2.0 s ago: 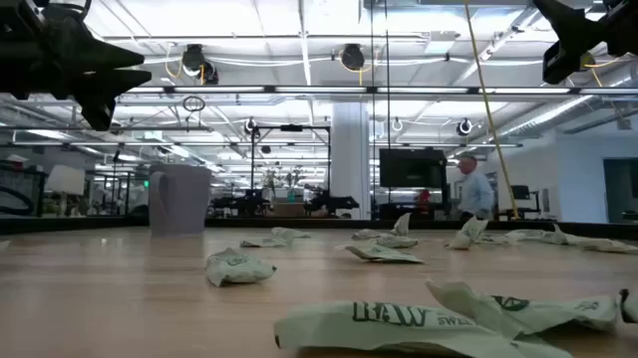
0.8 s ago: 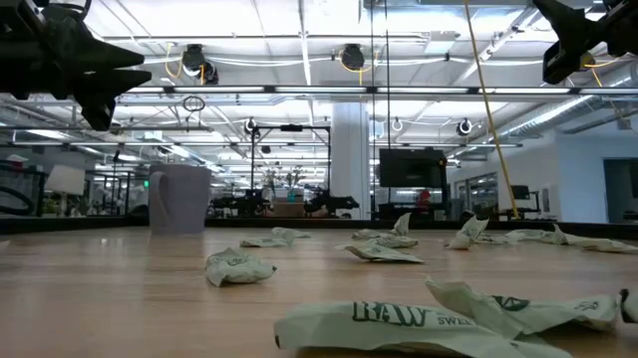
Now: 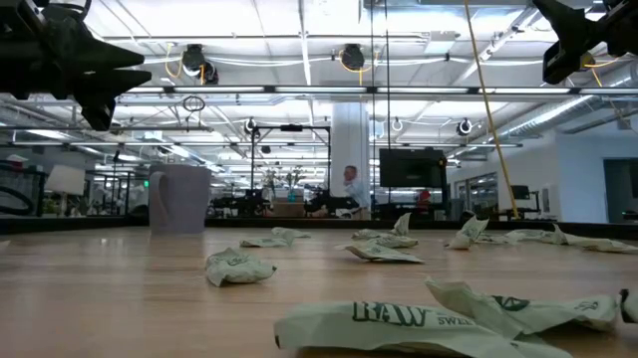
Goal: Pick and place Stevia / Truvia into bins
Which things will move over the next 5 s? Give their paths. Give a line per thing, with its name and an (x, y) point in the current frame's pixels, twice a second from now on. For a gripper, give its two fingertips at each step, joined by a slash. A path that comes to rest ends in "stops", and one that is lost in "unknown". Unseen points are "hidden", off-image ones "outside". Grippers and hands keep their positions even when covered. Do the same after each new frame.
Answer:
robot's left gripper: (149, 71)/(141, 56) (149, 71)/(141, 56) (149, 71)/(141, 56) (149, 72)/(142, 56) (153, 74)/(148, 61) (155, 76)/(153, 63) outside (175, 11)/outside (38, 194)/(6, 182) (33, 236)/(6, 231) outside
robot's right gripper: outside/(536, 15) outside/(536, 15) outside/(536, 15) outside/(536, 15) outside/(537, 12) (528, 15)/(513, 39) outside/(509, 2) outside outside (407, 1)/(404, 12) (408, 17)/(405, 29)

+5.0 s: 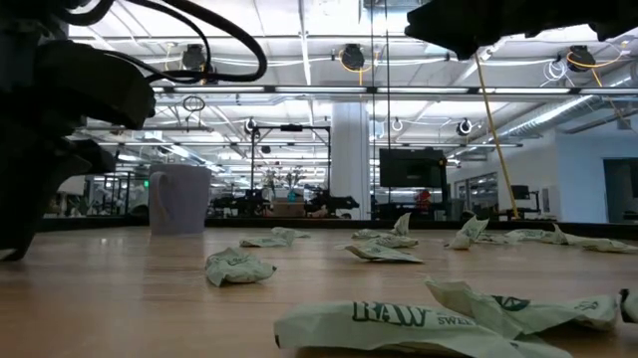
green sweetener packet: (2, 252) (45, 206) (14, 101) hidden hidden hidden hidden hidden hidden hidden hidden
green sweetener packet: (401, 226) (401, 226) (401, 226) (401, 226) (401, 226) (401, 226) (401, 226) (401, 226) (402, 226) (403, 226) (384, 187)
robot's left gripper: outside (84, 211)/(83, 211) (22, 113)/(22, 113) outside outside outside (111, 154)/(111, 141) (186, 150)/(189, 143) (202, 147)/(205, 139) (204, 145)/(207, 137) (228, 131)/(233, 125)
robot's right gripper: (408, 17)/(405, 29) (412, 42)/(409, 54) (409, 28)/(406, 37) (406, 5)/(404, 12) (406, 1)/(404, 10) (390, 57)/(387, 63) (381, 169)/(382, 165) (394, 207)/(394, 199) (403, 218)/(402, 210) (400, 227)/(399, 223) (374, 192)/(374, 192)

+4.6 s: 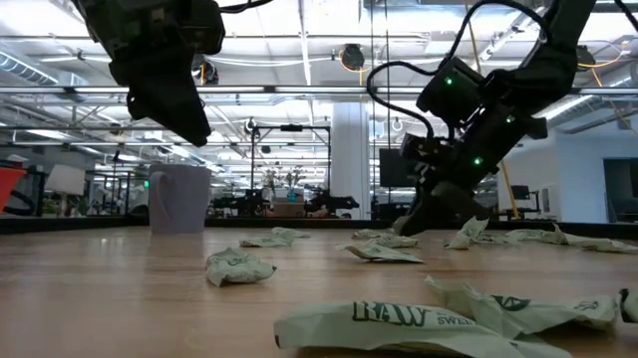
green sweetener packet: (403, 226) (379, 177) (356, 129) (348, 111) (349, 115) (349, 115) (347, 115) (324, 102) (266, 72) hidden hidden
robot's left gripper: (207, 143)/(209, 135) (237, 124)/(241, 119) (296, 108)/(302, 101) (344, 108)/(351, 102) (334, 103)/(342, 101) (349, 100)/(356, 97) (352, 99)/(353, 98) (351, 101)/(351, 101) (265, 62)/(265, 62) outside outside
robot's right gripper: (400, 232)/(399, 230) (360, 168)/(360, 168) (345, 113)/(345, 113) (346, 114)/(346, 114) (347, 121)/(347, 121) (346, 116)/(346, 116) (346, 116)/(346, 116) (347, 110)/(344, 115) (350, 116)/(345, 123) stops

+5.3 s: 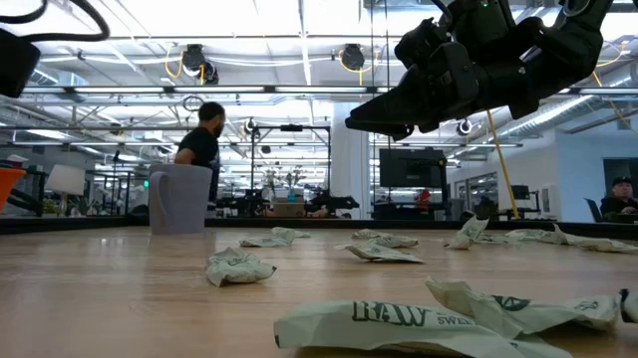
green sweetener packet: (371, 235) (371, 235) (371, 235) (371, 235) (371, 235) (370, 235) (368, 236) (366, 236) (366, 236) (367, 235) (355, 221)
robot's left gripper: outside outside (225, 116)/(230, 111) (248, 114)/(253, 110) (247, 114)/(252, 109) (247, 114)/(252, 110) (247, 115)/(252, 110) (249, 111)/(253, 104) stops
robot's right gripper: (349, 115)/(345, 122) (351, 119)/(346, 126) (365, 176)/(365, 176) (364, 212)/(367, 210) (364, 234)/(368, 232) (365, 233)/(365, 233) (335, 150)/(335, 150) (356, 202)/(356, 200) (367, 239)/(368, 229) (380, 251)/(381, 248) (355, 221)/(356, 221)

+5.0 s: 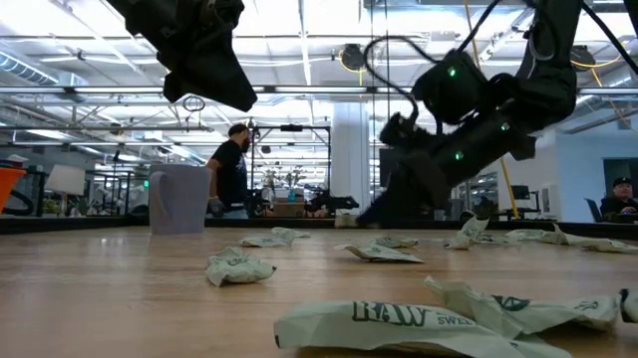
robot's left gripper: (252, 107)/(256, 100) (249, 72)/(254, 66) (245, 59)/(250, 53) (246, 57)/(251, 50) (246, 57)/(251, 51) (240, 66)/(244, 60) (239, 59)/(240, 49) (153, 91)/(141, 68) (25, 194)/outside (8, 254)/outside outside
robot's right gripper: (355, 221)/(356, 221) (246, 45)/(246, 47) (41, 52)/(44, 54) outside outside (119, 79)/(125, 88) (372, 107)/(366, 113) (408, 46)/(402, 56) (398, 29)/(394, 38) (392, 24)/(389, 33) (392, 23)/(389, 32)

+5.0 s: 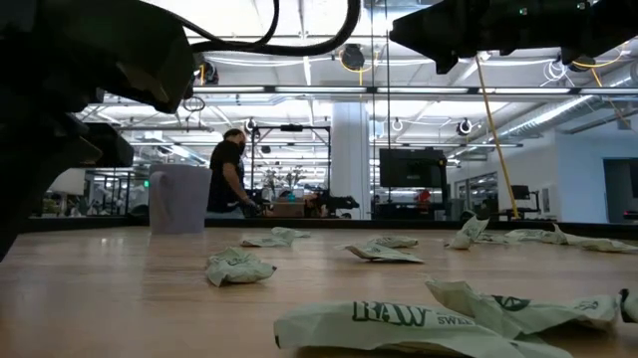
green sweetener packet: (290, 234) (290, 234) (290, 234) (290, 234) (290, 234) (290, 234) (290, 234) (291, 234) (294, 233) (299, 218) (294, 152)
robot's left gripper: outside outside (31, 102)/(31, 101) outside outside (115, 87)/(113, 83) (268, 130)/(270, 128) (283, 210)/(290, 215) (289, 235)/(297, 241) (298, 238)/(299, 239) (299, 151)/(299, 151)
robot's right gripper: (392, 23)/(389, 32) (392, 24)/(389, 33) (392, 26)/(389, 35) (392, 32)/(390, 40) (392, 32)/(390, 40) (392, 31)/(390, 39) (392, 31)/(390, 39) (392, 48)/(390, 55) (395, 64)/(393, 72) stops

